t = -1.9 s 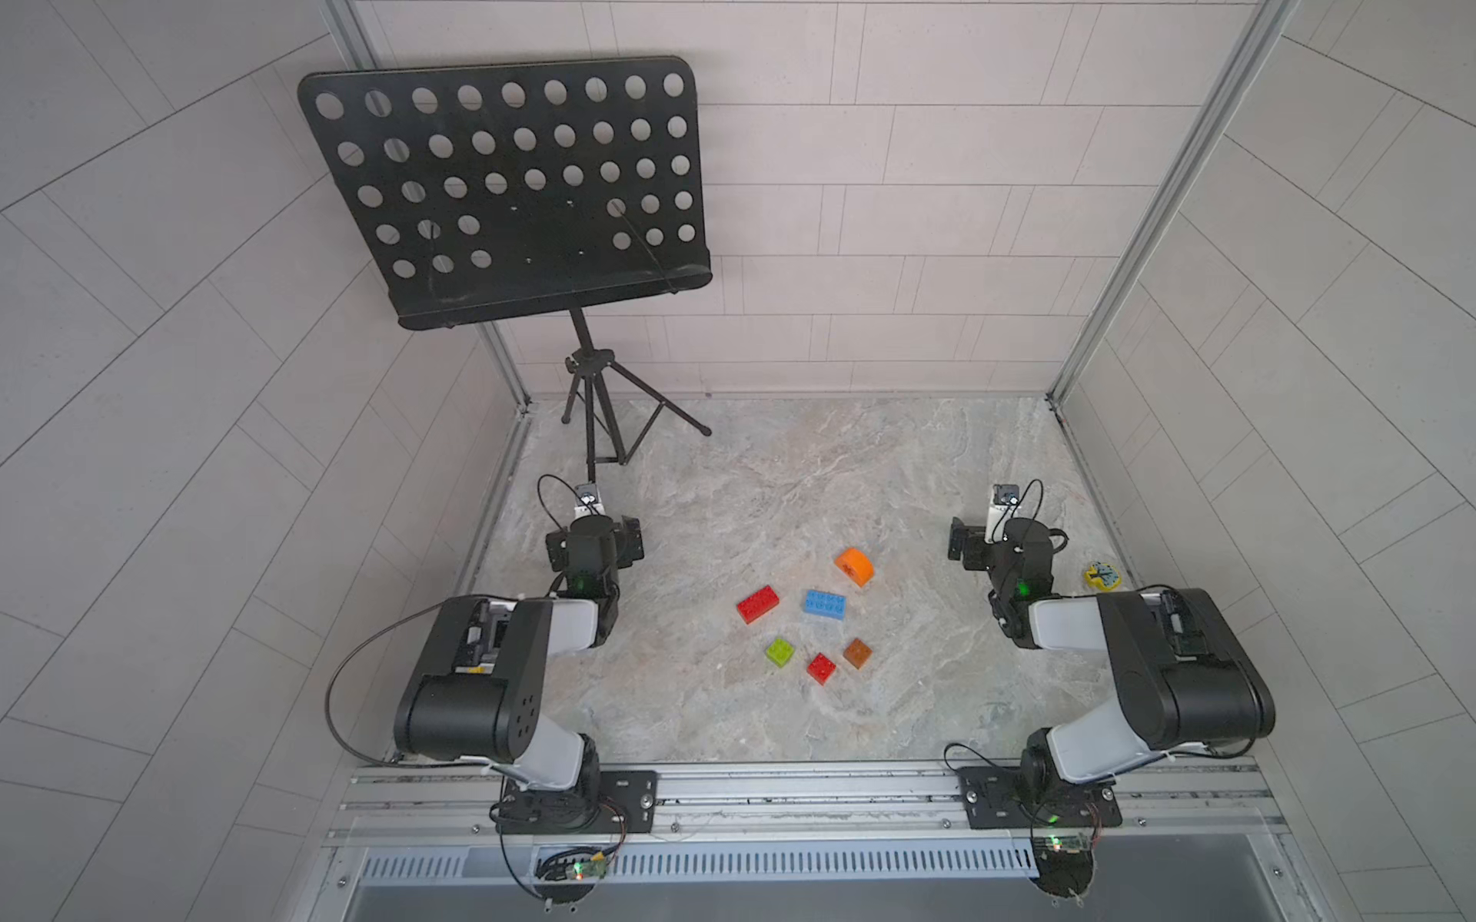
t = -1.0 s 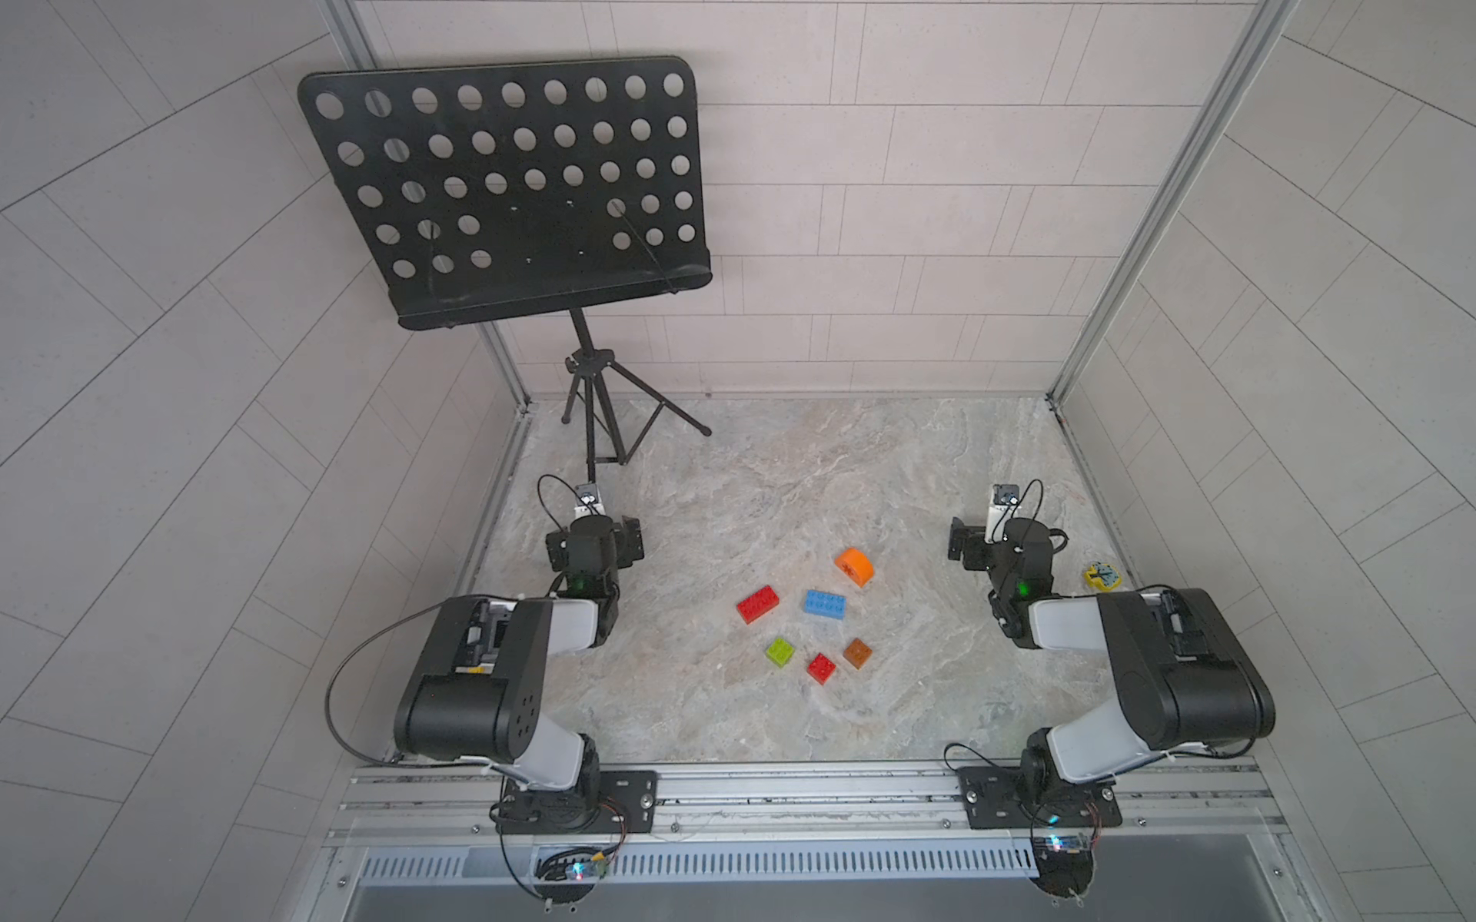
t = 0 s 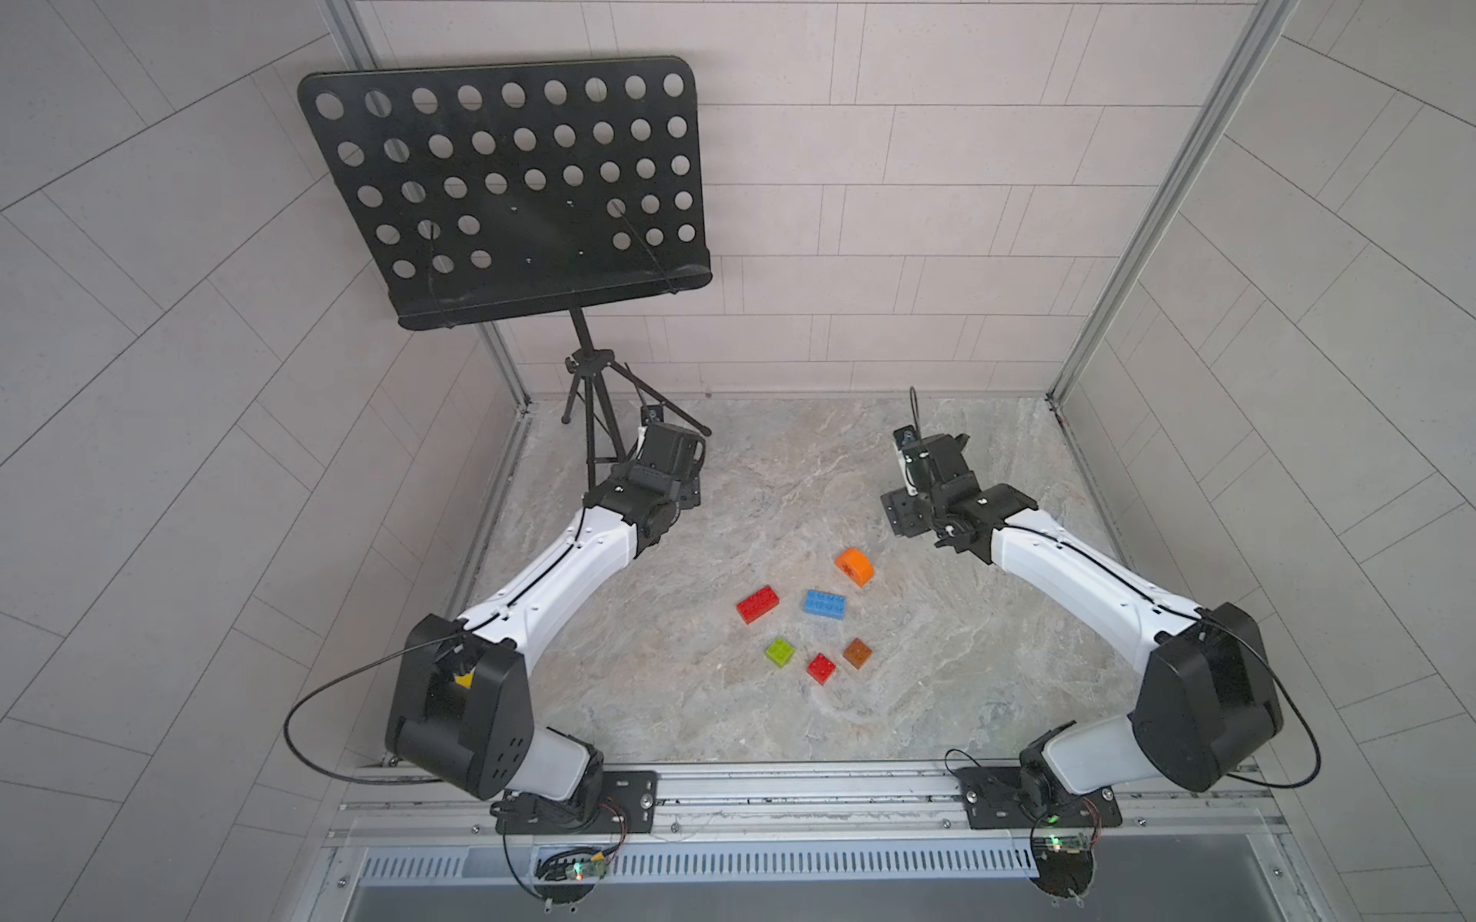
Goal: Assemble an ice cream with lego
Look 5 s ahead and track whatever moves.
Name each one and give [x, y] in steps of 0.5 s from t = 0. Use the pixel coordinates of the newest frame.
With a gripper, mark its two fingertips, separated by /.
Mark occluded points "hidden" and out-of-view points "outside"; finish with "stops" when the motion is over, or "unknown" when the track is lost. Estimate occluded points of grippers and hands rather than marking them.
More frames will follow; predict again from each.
left gripper: [634, 491]/[690, 496] [632, 564]/[687, 567] [658, 602]/[711, 604] stops
right gripper: [895, 521]/[948, 509] [858, 607]/[902, 585] [851, 663]/[891, 637] [842, 664]/[879, 641] [845, 662]/[873, 644] [845, 662]/[869, 645] [840, 664]/[863, 648] [829, 669]/[852, 653] [819, 673]/[842, 657] stops

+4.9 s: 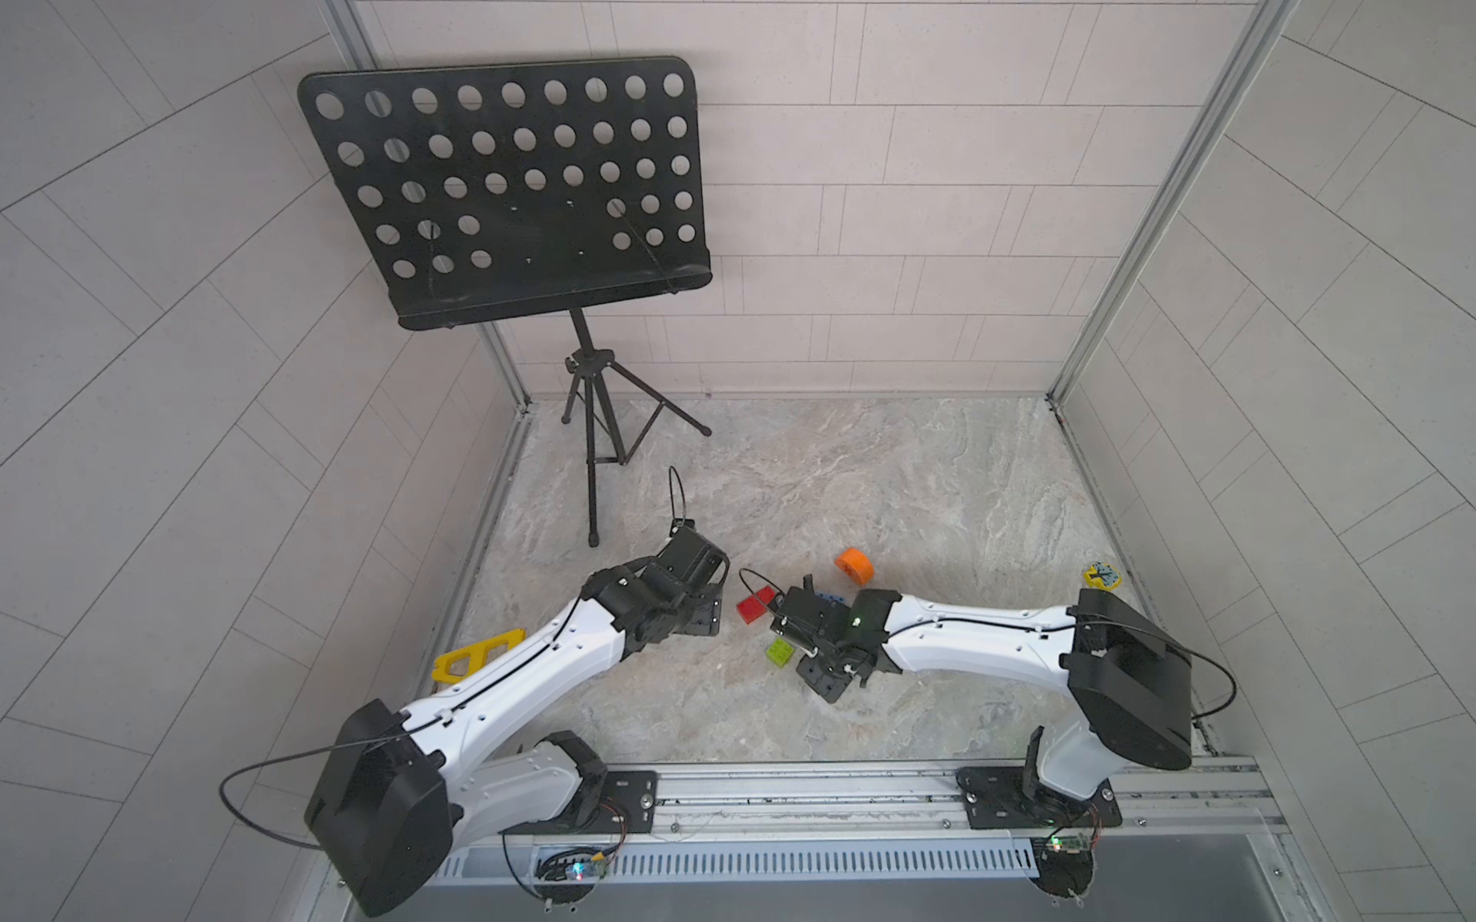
left gripper: [662, 611]/[715, 613] [659, 616]/[712, 620] [657, 618]/[710, 622] [656, 621]/[709, 625] [685, 629]/[731, 643] [750, 643]/[791, 668] [756, 642]/[796, 667] [762, 642]/[796, 664] [767, 643]/[792, 662] [772, 637]/[795, 655] [779, 622]/[802, 641]
right gripper: [809, 673]/[835, 657] [803, 653]/[828, 637] [795, 640]/[820, 624] [790, 636]/[815, 620] [833, 613]/[867, 592] [899, 620]/[939, 602] [905, 625]/[945, 606] [909, 627]/[948, 609] stops

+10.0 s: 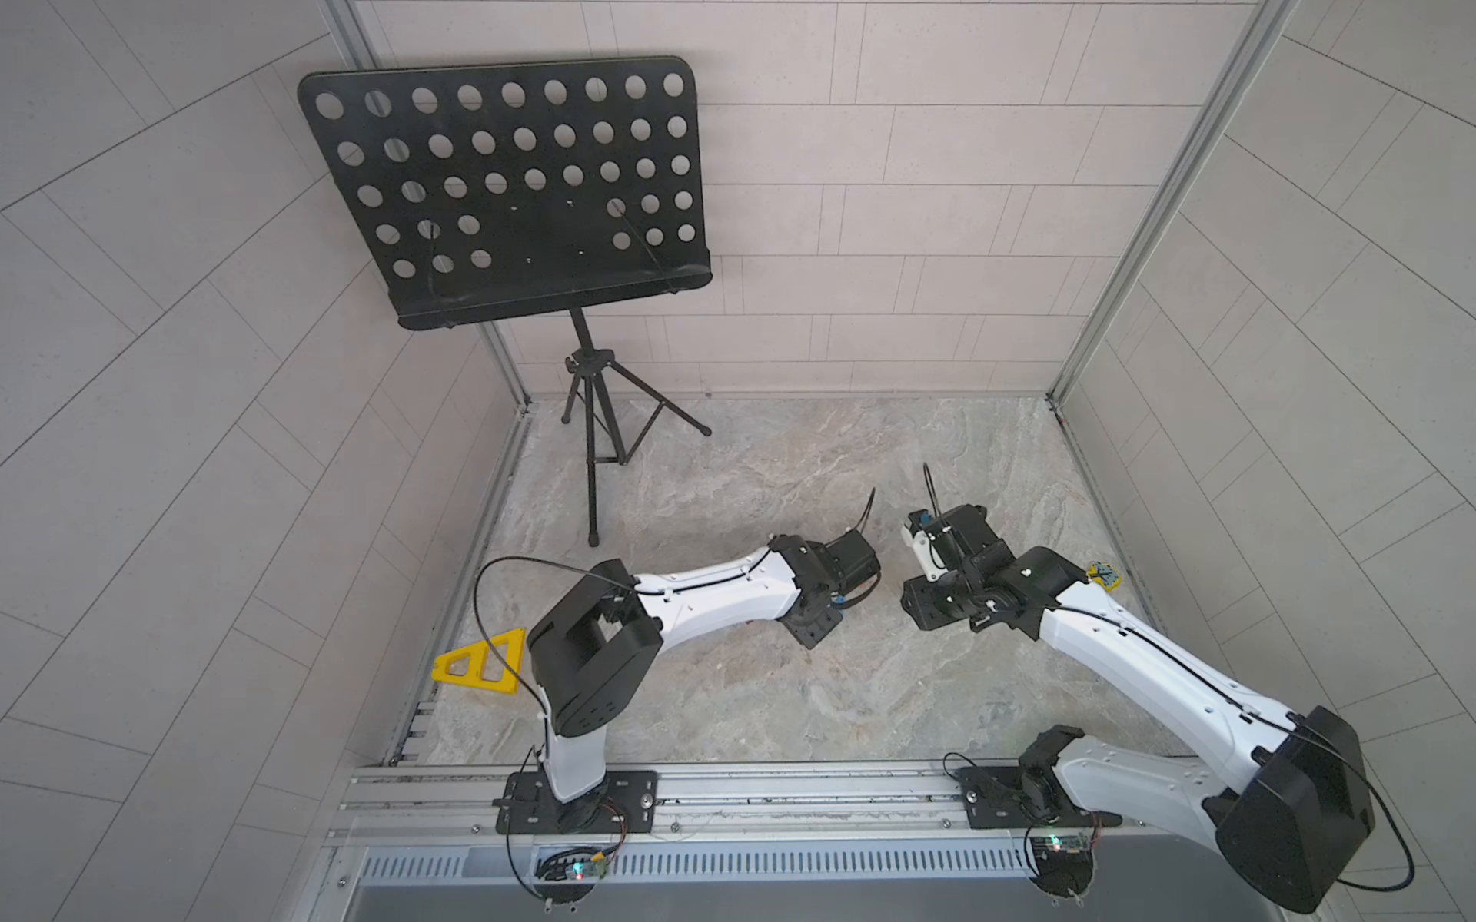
left gripper: [789, 611]/[812, 629] [786, 607]/[815, 628] [779, 609]/[814, 633] [769, 616]/[807, 641] [754, 615]/[793, 638] [735, 622]/[777, 643] [722, 622]/[766, 641] [722, 622]/[766, 641] [720, 621]/[764, 639] [688, 607]/[736, 620] [680, 605]/[729, 617]
right gripper: [916, 615]/[955, 599] [916, 615]/[955, 599] [916, 615]/[955, 599] [915, 616]/[954, 600] [885, 608]/[922, 588] [827, 613]/[859, 590] [819, 613]/[846, 592] [819, 613]/[839, 594] [819, 611]/[837, 593] [817, 616]/[835, 598] [809, 624]/[828, 605]

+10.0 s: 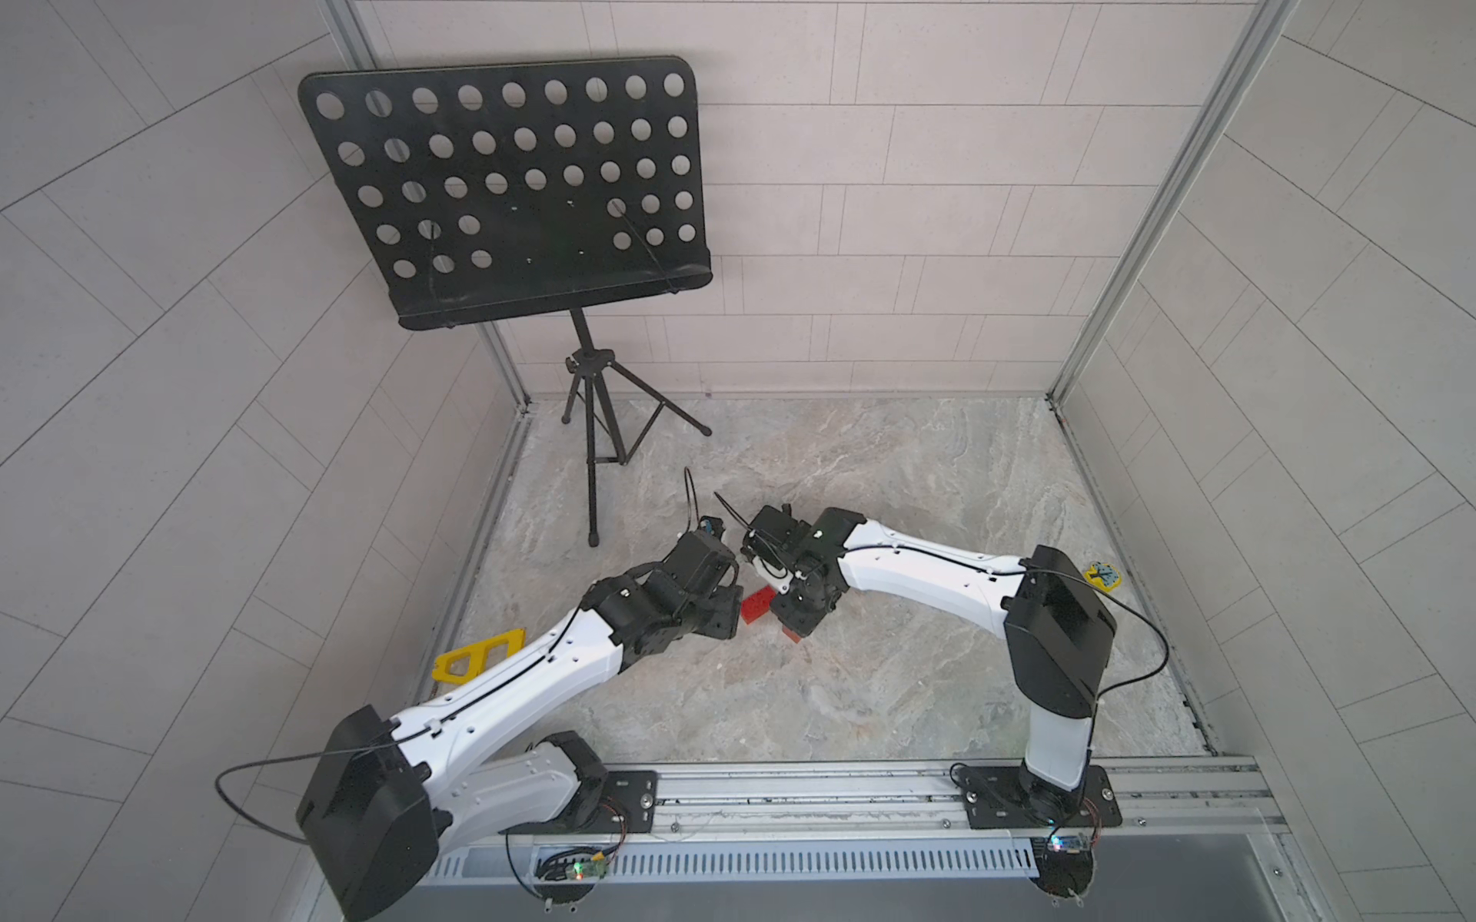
small brown lego brick: [798, 627] [811, 610] [823, 621] [827, 632] stops
small red square lego brick: [798, 632] [811, 614] [823, 626] [827, 637] stops
lime green lego brick: hidden [814, 599] [823, 616] [827, 627] stops
long blue lego brick: hidden [819, 590] [826, 609] [830, 619] stops
left gripper: [680, 609]/[729, 620] [648, 605]/[702, 607] [652, 597]/[708, 598] [664, 591]/[718, 595] [675, 587]/[726, 594] [683, 582]/[732, 593] [727, 577]/[768, 598] [738, 581]/[775, 606] [741, 583]/[772, 609] stops
right gripper: [791, 620]/[809, 602] [822, 607]/[825, 584] [839, 619]/[833, 596] [840, 628]/[833, 607] [846, 623]/[840, 597] [856, 613]/[851, 580] [889, 616]/[912, 584] [897, 622]/[929, 592] stops

